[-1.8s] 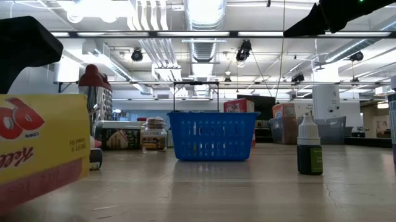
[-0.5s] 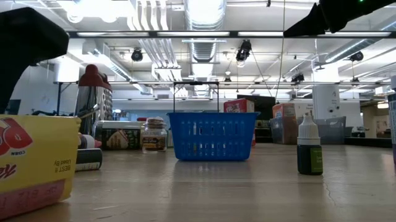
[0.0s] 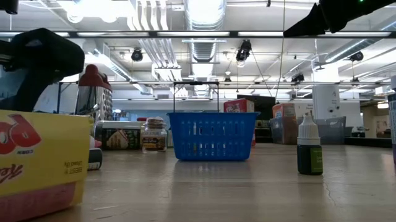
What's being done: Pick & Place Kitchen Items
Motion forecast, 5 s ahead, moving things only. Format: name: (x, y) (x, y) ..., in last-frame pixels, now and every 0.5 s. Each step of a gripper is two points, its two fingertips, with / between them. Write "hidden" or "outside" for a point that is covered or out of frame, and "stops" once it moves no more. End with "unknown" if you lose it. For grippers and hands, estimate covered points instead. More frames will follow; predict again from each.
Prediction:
yellow Corn Pops cereal box: (38, 164) (52, 164) (53, 164) (69, 110) (136, 36) (205, 8) (229, 21) (245, 25) (253, 23) stops
robot's left gripper: (3, 157)/outside (15, 154)/outside (8, 155)/outside (23, 146)/outside (116, 62)/(48, 57) (180, 9)/(183, 31) (193, 27)/(202, 49) (211, 28)/(222, 49) (218, 24)/(229, 45) (221, 27)/(231, 47) (218, 24)/(228, 45)
robot's right gripper: (283, 36)/(287, 34) (283, 36)/(287, 35) (284, 39)/(286, 32) (284, 38)/(284, 30) (280, 25)/(287, 41) (279, 22)/(287, 40) (281, 12)/(283, 36) outside/(280, 27) outside/(279, 29) outside/(270, 25) (264, 10)/(267, 29)

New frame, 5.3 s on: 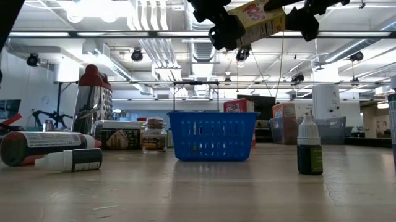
yellow Corn Pops cereal box: (253, 23) (254, 24) (255, 24) (254, 23) (257, 24) (268, 30) (281, 41) (288, 66) (299, 82) (303, 92) (301, 106)
robot's left gripper: (219, 25)/(230, 45) (221, 26)/(231, 46) (221, 26)/(232, 47) (214, 20)/(225, 44) (201, 11)/(214, 36) (170, 21)/(189, 40) (163, 63)/(187, 77) (161, 69)/(183, 85) (161, 69)/(183, 86) (161, 72)/(184, 88) (162, 73)/(184, 90)
robot's right gripper: (264, 12)/(266, 28) (264, 15)/(266, 25) (265, 16)/(266, 24) (265, 16)/(266, 23) (270, 18)/(271, 25) (282, 25)/(284, 30) (289, 34)/(292, 36) (292, 57)/(297, 58) (301, 73)/(306, 73) (302, 81)/(307, 81) (298, 99)/(303, 98)

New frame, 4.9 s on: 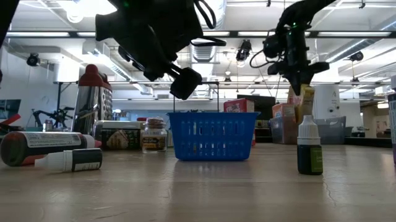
yellow Corn Pops cereal box: (301, 105) (301, 113) (301, 120) (301, 122) stops
robot's right gripper: (299, 96)/(303, 95) (297, 108)/(301, 108) (294, 111)/(301, 110) (291, 110)/(302, 109) (290, 104)/(303, 103) (292, 94)/(298, 94) (295, 95)/(295, 95) (300, 102)/(300, 102) (301, 110)/(301, 110) (298, 107)/(298, 107) (299, 97)/(299, 97)

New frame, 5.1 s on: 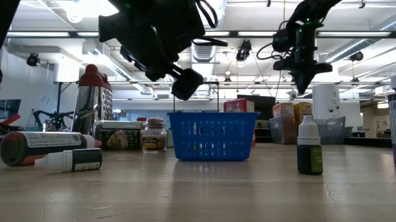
robot's left gripper: (163, 74)/(185, 90) (164, 75)/(185, 91) (164, 75)/(185, 91) (164, 75)/(185, 92) (164, 75)/(185, 92) (164, 76)/(185, 92) (164, 76)/(186, 92) (161, 67)/(184, 83) (143, 53)/(165, 65) (138, 38)/(139, 37) (108, 45)/(115, 42)
robot's right gripper: (302, 94)/(302, 94) (308, 98)/(308, 98) (310, 107)/(310, 107) (309, 108)/(309, 108) (307, 108)/(307, 108) (307, 99)/(307, 99) (300, 70)/(300, 70) (285, 48)/(285, 48) (272, 31)/(272, 31) (272, 13)/(272, 13) (297, 11)/(297, 11)

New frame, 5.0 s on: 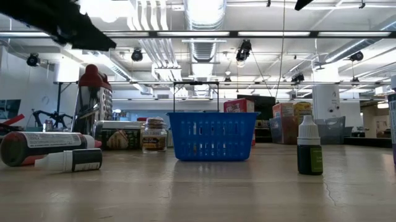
robot's left gripper: (108, 45)/(115, 42) (107, 60)/(98, 55) (100, 74)/(90, 69) (97, 83)/(87, 80) (97, 86)/(86, 84) stops
robot's right gripper: (297, 11)/(297, 11) (319, 14)/(319, 14) (352, 11)/(352, 11) outside (390, 8)/(374, 22) outside/(389, 44) outside outside outside outside outside

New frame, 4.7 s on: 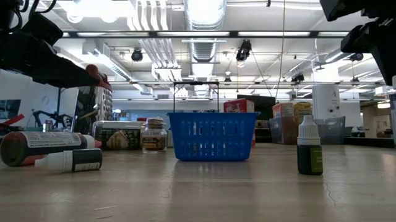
purple bottle with white cap: (395, 126) (394, 126) (395, 126) (394, 125) (394, 124) (381, 114) (351, 88) (321, 62) (289, 60) (256, 65) (234, 72)
robot's right gripper: outside outside outside outside outside outside outside/(386, 79) (336, 33)/(325, 44) (281, 27)/(274, 37) (249, 36)/(243, 44) (245, 45)/(240, 51)

